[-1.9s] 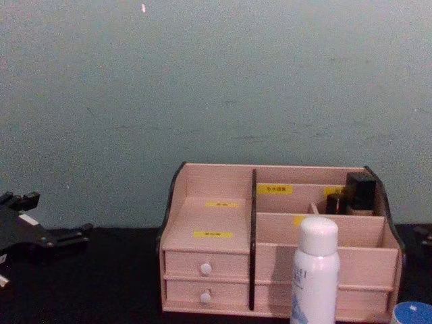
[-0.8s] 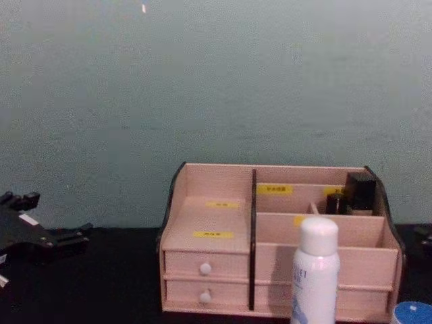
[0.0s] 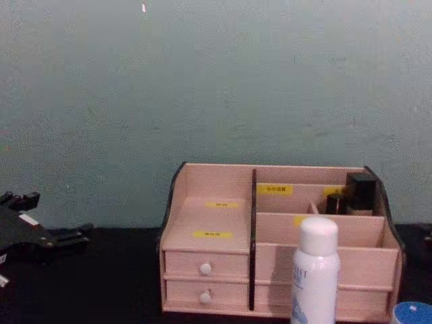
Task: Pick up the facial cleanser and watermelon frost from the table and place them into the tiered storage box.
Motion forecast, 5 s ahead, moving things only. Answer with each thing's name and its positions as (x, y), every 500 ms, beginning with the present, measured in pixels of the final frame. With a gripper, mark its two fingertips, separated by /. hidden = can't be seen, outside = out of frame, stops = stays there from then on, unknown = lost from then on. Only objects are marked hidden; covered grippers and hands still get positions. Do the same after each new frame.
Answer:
right gripper: (422, 229)/(431, 200) outside (412, 242)/(431, 205) (375, 296)/(408, 242) (348, 293)/(381, 245) (320, 291)/(354, 248) (295, 289)/(333, 252) (286, 290)/(329, 255) (285, 293)/(328, 257) (286, 290)/(325, 260) (290, 286)/(322, 263)

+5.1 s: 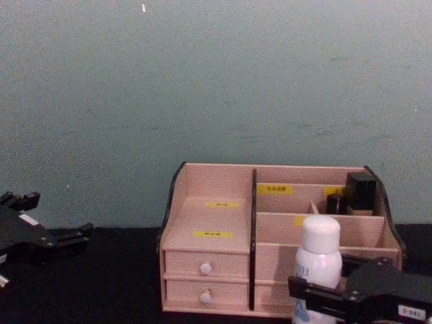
white spray bottle: (317, 288) (319, 277) (326, 204) (316, 144) (303, 138) (304, 148) (301, 162) (298, 175) (299, 181) (301, 183) (301, 192)
right gripper: (291, 286)/(321, 263) (292, 277)/(323, 254) (300, 198)/(333, 181) (292, 137)/(321, 127) (280, 132)/(308, 123) (281, 142)/(308, 132) (278, 157)/(305, 147) (276, 172)/(302, 162) (277, 178)/(303, 167) (279, 180)/(305, 169) (278, 181)/(308, 169)

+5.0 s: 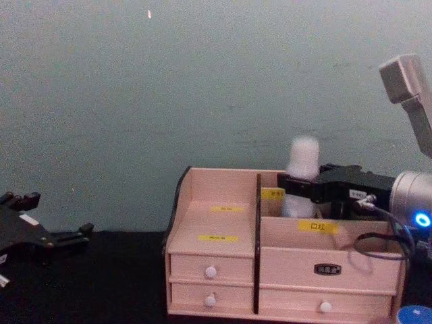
right gripper: (278, 181)/(308, 169) (274, 183)/(313, 168) (281, 175)/(320, 160) (299, 152)/(339, 138) (321, 136)/(361, 122) (355, 146)/(395, 129) (383, 177)/(421, 156) outside outside outside outside

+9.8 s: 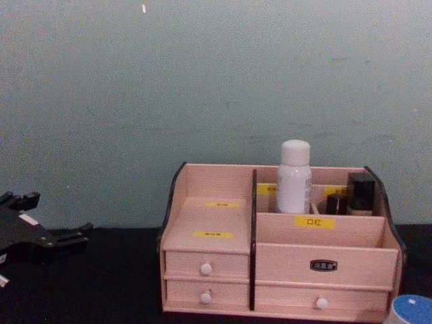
frosted cream jar with blue lid: (407, 323) (402, 320) (382, 310) (342, 282) (305, 256) (272, 231) (239, 207) (226, 203) (219, 204) (212, 205) (210, 206)
right gripper: outside (399, 323)/(423, 298) (373, 311)/(400, 284) (332, 281)/(358, 255) (295, 253)/(321, 230) (260, 227)/(287, 207) (226, 200)/(253, 184) (212, 196)/(239, 181) (204, 197)/(230, 183) (195, 198)/(221, 185) (193, 200)/(225, 184)

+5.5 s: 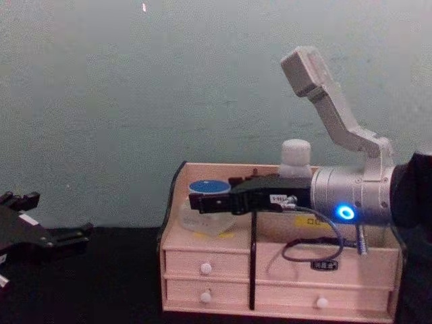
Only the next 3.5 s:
right gripper: (190, 201)/(229, 184) (214, 202)/(252, 181) (237, 204)/(275, 179) outside outside outside outside outside

